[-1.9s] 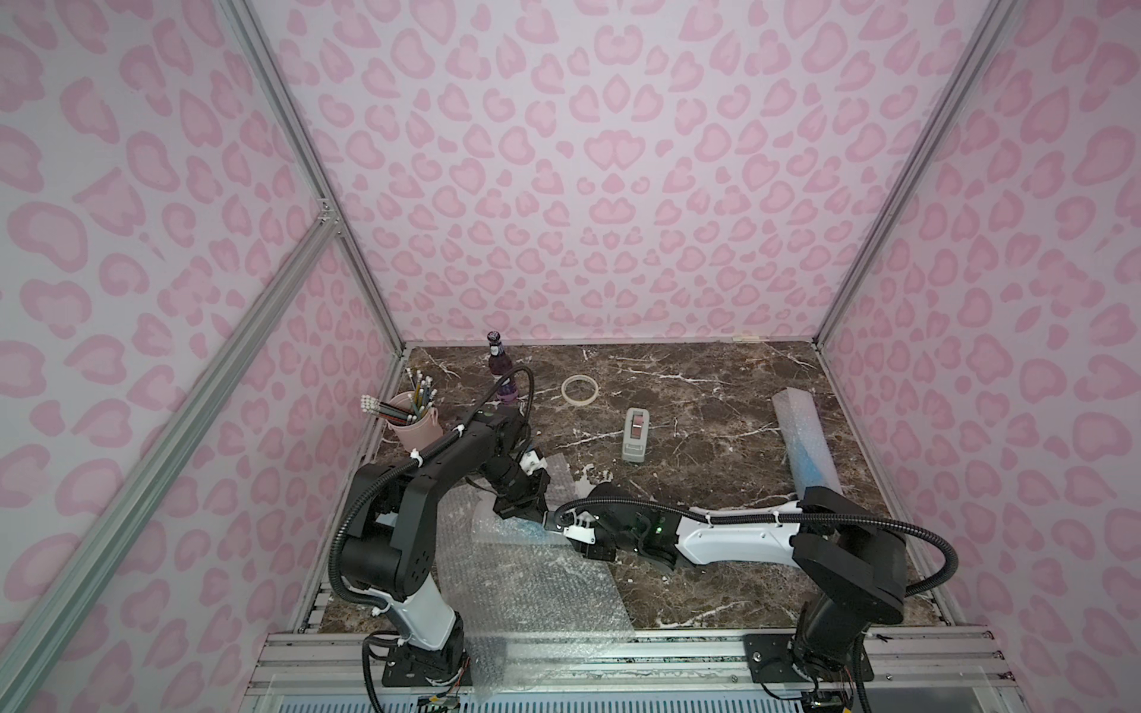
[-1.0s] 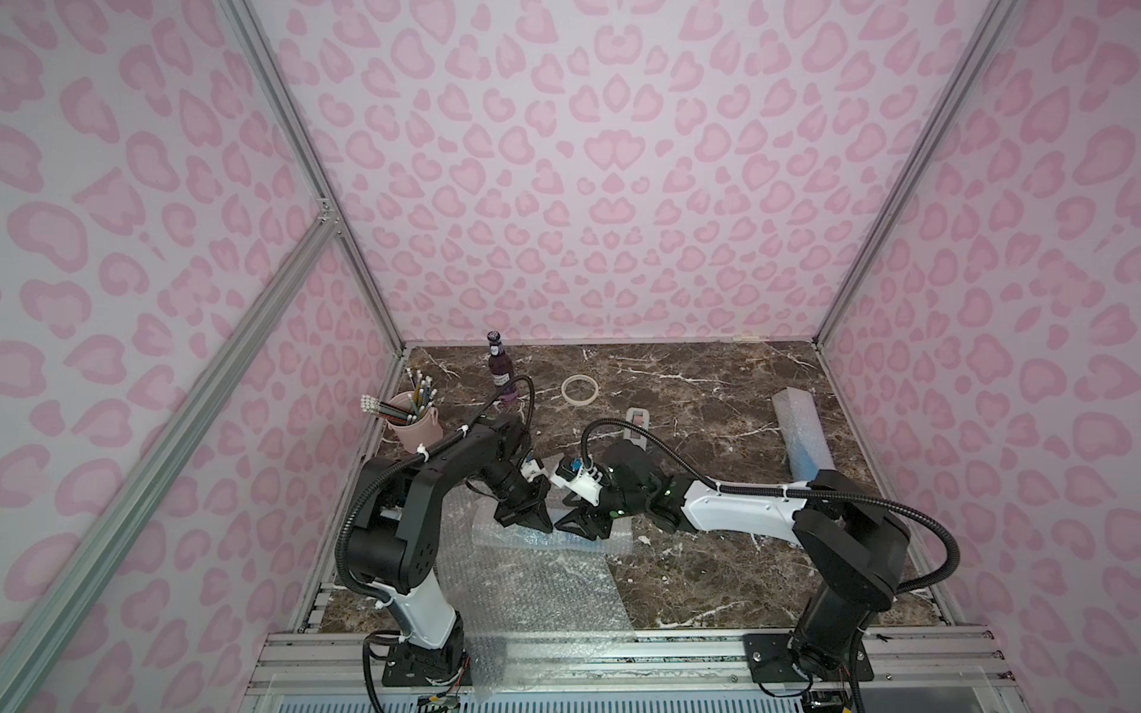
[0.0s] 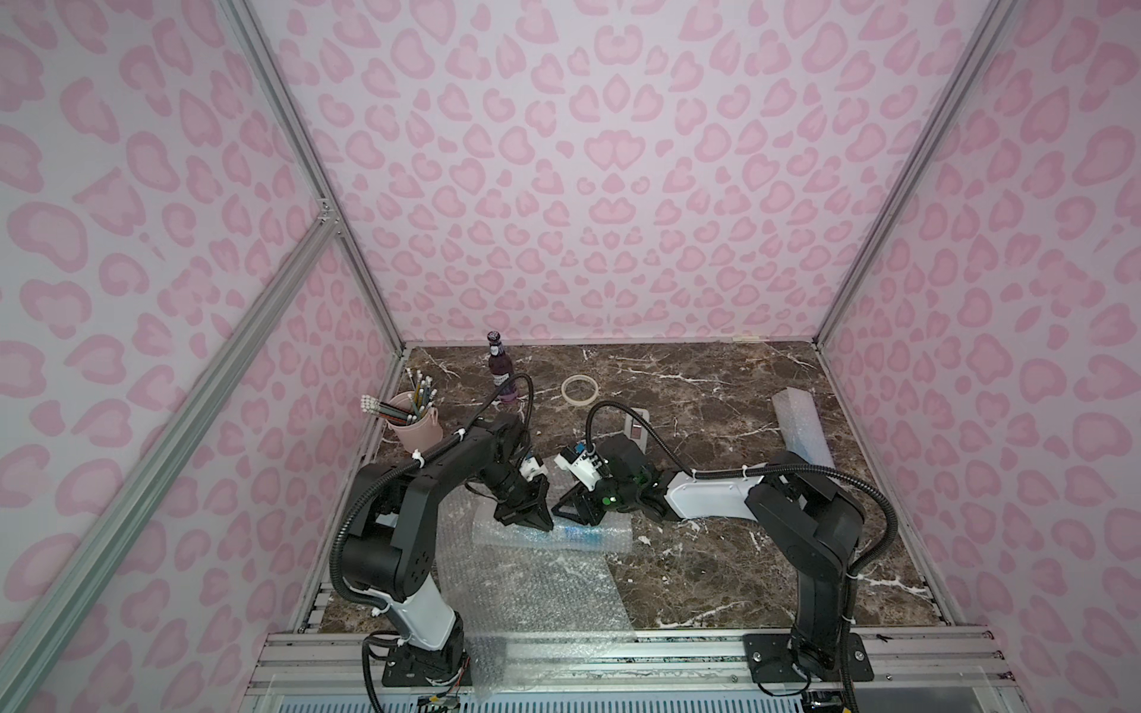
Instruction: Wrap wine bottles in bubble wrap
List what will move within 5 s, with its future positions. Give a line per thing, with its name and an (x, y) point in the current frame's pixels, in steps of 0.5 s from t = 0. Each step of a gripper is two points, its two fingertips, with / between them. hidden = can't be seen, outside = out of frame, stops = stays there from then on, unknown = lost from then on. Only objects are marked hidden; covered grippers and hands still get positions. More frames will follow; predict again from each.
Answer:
bubble-wrapped blue bottle: (553, 533) (553, 533) (553, 533) (553, 533) (553, 533) (553, 532) (553, 528) (557, 518) (621, 483) (731, 451) (777, 454)
robot's left gripper: (549, 529)/(552, 528) (535, 526)/(546, 523) (543, 518)/(547, 517) (550, 534)/(551, 534) (543, 544)/(543, 544) (536, 537)/(539, 536) (494, 484)/(523, 479) (499, 479)/(528, 473) (505, 457)/(533, 451) (505, 488)/(532, 479) (519, 493)/(547, 491)
robot's right gripper: (554, 512)/(561, 503) (552, 513)/(559, 503) (552, 514)/(559, 504) (553, 513)/(560, 503) (556, 512)/(563, 502) (550, 513)/(564, 488) (546, 544)/(555, 501) (552, 537)/(556, 511) (588, 506)/(596, 483) (732, 446)/(755, 443) (764, 451)/(791, 450)

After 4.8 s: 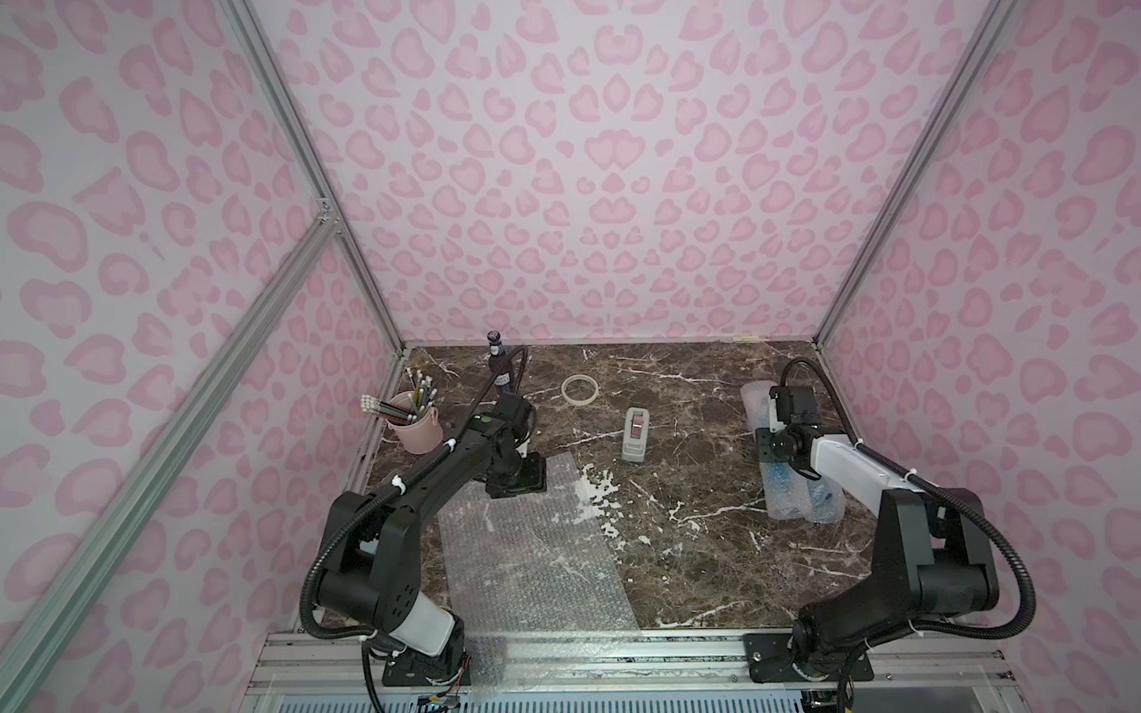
clear bubble wrap sheet: (535, 561) (541, 559) (559, 539) (558, 523) stops
robot's left gripper: (516, 493)/(545, 489) (531, 493)/(554, 494) (564, 472)/(566, 472) (589, 447)/(591, 447) (582, 434)/(600, 440) (548, 427)/(574, 435) (506, 369)/(535, 372) (491, 353)/(519, 355) (485, 343)/(512, 344) (496, 344)/(505, 345) (492, 336)/(506, 339)
robot's right gripper: (762, 446)/(786, 445) (768, 439)/(809, 438) (735, 415)/(777, 410) (688, 422)/(722, 414) (681, 421)/(715, 412) (674, 418)/(708, 409) stops

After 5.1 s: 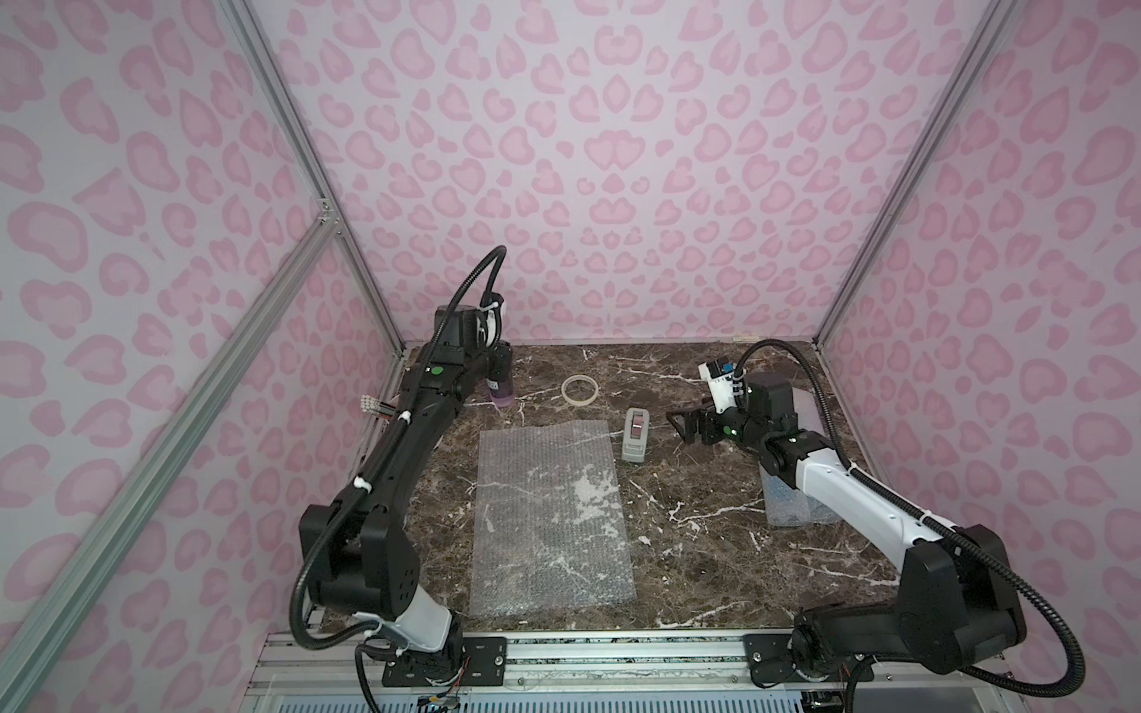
purple bottle: (499, 369) (478, 483) hidden hidden hidden (558, 515) stops
robot's left gripper: (495, 344)/(509, 348) (496, 464)/(508, 475) (503, 491)/(511, 506) (514, 493)/(520, 508) (558, 494)/(562, 509) (593, 510)/(596, 524) (581, 487)/(591, 513) (535, 459)/(570, 483) (533, 470)/(569, 483) (533, 476)/(570, 488) (520, 460)/(561, 473)
robot's right gripper: (668, 414)/(701, 401) (652, 429)/(681, 410) (649, 439)/(678, 418) (652, 440)/(682, 420) (661, 434)/(693, 416) (676, 428)/(709, 411) (687, 441)/(719, 418) (621, 562)/(624, 515) (588, 614)/(581, 576) (571, 600)/(569, 587) (561, 532)/(561, 532)

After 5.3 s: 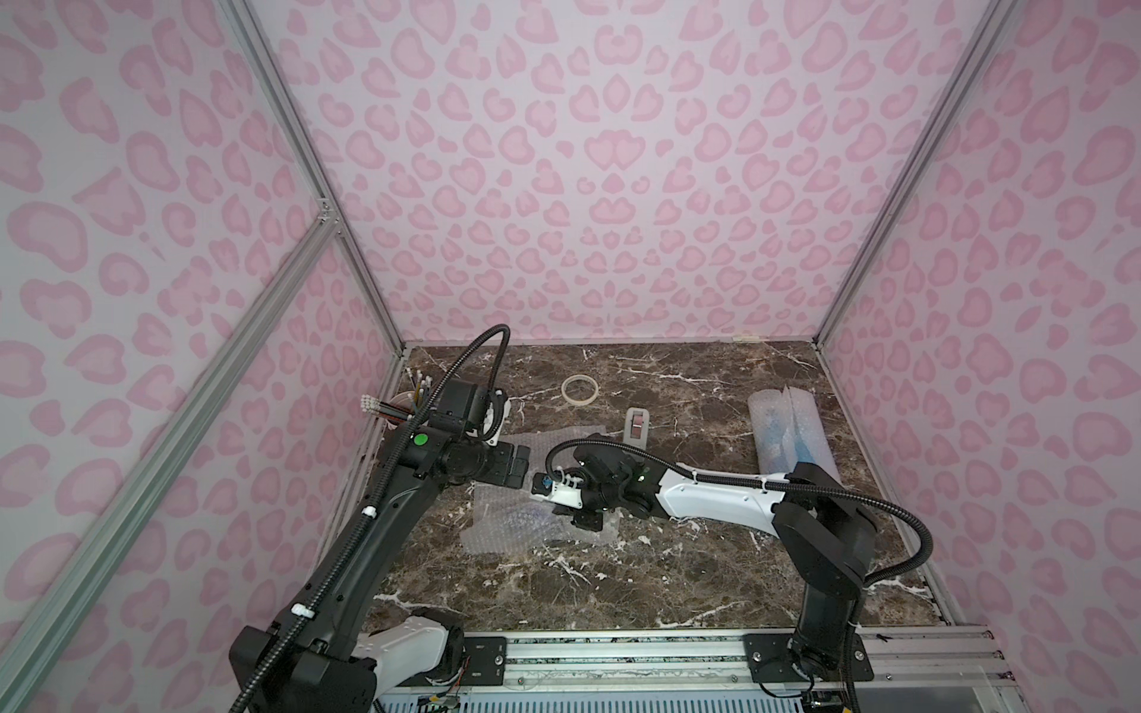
clear bubble wrap sheet: (542, 494) (544, 494) (546, 495) (547, 496) (547, 496) (549, 496) (552, 497) (560, 500) (590, 512) (590, 515) (594, 524)
purple bottle: (553, 520) (553, 522) (553, 524) (553, 526) (553, 526) (554, 527) (557, 529) (565, 535) (594, 556) hidden (599, 565)
robot's left gripper: (479, 458)/(526, 467) (473, 497)/(516, 498) (519, 505)/(539, 503) (517, 508)/(536, 506) (505, 507)/(525, 506) (503, 483)/(536, 481) (505, 468)/(538, 487) (525, 517)/(539, 560) (564, 523)/(559, 575) (580, 529)/(573, 569) (584, 544)/(578, 571)
robot's right gripper: (555, 512)/(555, 508) (555, 504)/(557, 489) (568, 502)/(571, 479) (596, 507)/(600, 477) (578, 540)/(574, 508) (569, 538)/(563, 508) (572, 540)/(568, 520) (586, 552)/(586, 532) (604, 568)/(607, 554) (602, 572)/(605, 560) (604, 568)/(609, 549)

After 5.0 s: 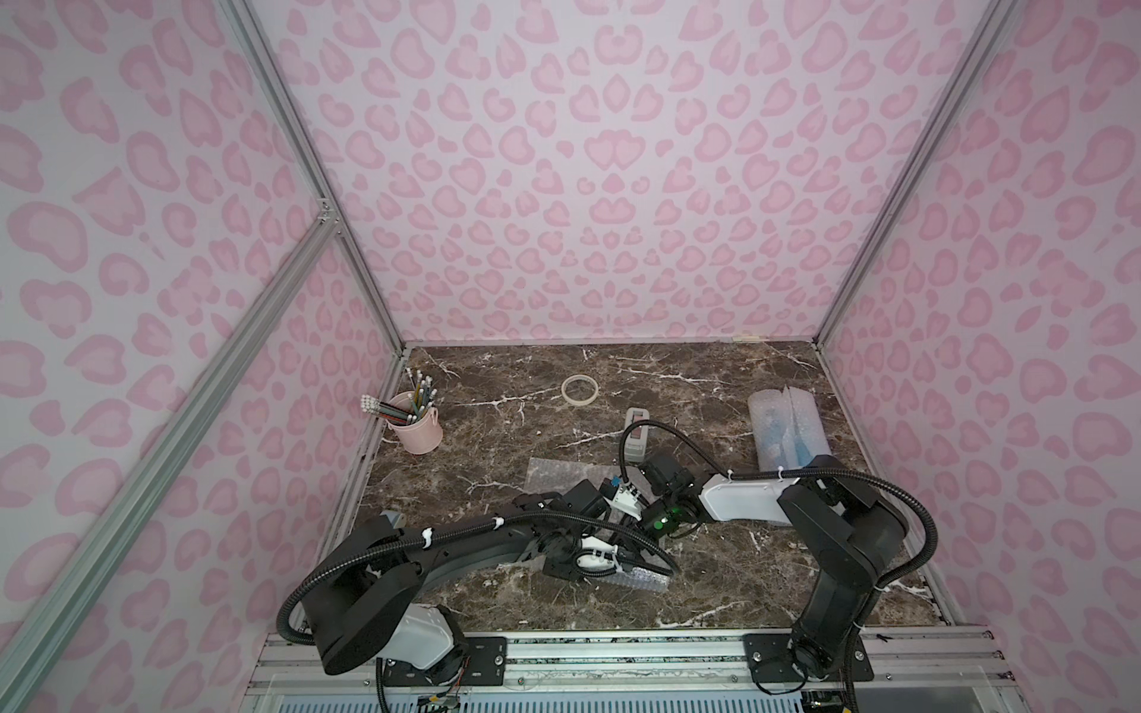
robot's left gripper: (584, 544)/(578, 571) (584, 550)/(582, 575) (588, 558)/(590, 576) (588, 562)/(593, 576) (587, 562)/(593, 576) (584, 540)/(590, 564) (534, 493)/(551, 531) (526, 526)/(535, 578) (558, 532)/(547, 582) (577, 527)/(569, 560) (586, 528)/(580, 555)
robot's right gripper: (604, 568)/(609, 550) (638, 520)/(655, 497) (645, 564)/(656, 512) (616, 585)/(615, 539) (606, 572)/(603, 534) (604, 562)/(603, 537) (599, 564)/(598, 537) (581, 557)/(586, 540) (580, 561)/(586, 552) (580, 563)/(587, 553) (586, 545)/(601, 525)

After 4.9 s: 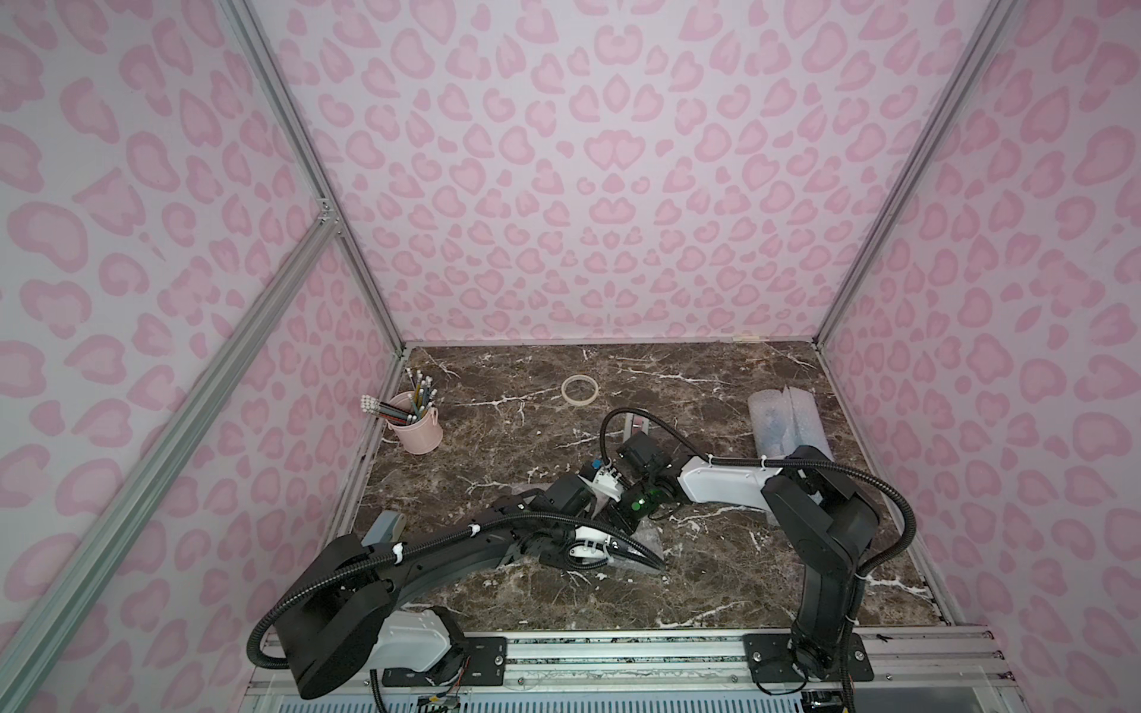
clear bubble wrap sheet: (581, 529) (585, 528) (583, 536) (583, 544) (583, 546) (583, 548) (581, 550) (577, 552) stops
purple bottle: (588, 554) (593, 553) (591, 562) (590, 573) (590, 577) (588, 579) (586, 579) (583, 579) (580, 574) stops
robot's left gripper: (584, 528)/(578, 555) (585, 528)/(580, 559) (565, 531)/(558, 571) (568, 527)/(561, 573) (574, 543)/(566, 588) (573, 555)/(568, 579) (571, 552)/(565, 579) (566, 558)/(560, 586) (567, 558)/(564, 584) (569, 562)/(569, 585) (571, 567)/(574, 586)
robot's right gripper: (582, 550)/(596, 530) (595, 545)/(608, 526) (594, 567)/(599, 555) (597, 574)/(602, 567) (596, 570)/(601, 564) (597, 574)/(602, 567) (613, 552)/(622, 545) (619, 542)/(631, 535) (635, 526)/(649, 501) (626, 596)/(628, 540) (632, 582)/(640, 530)

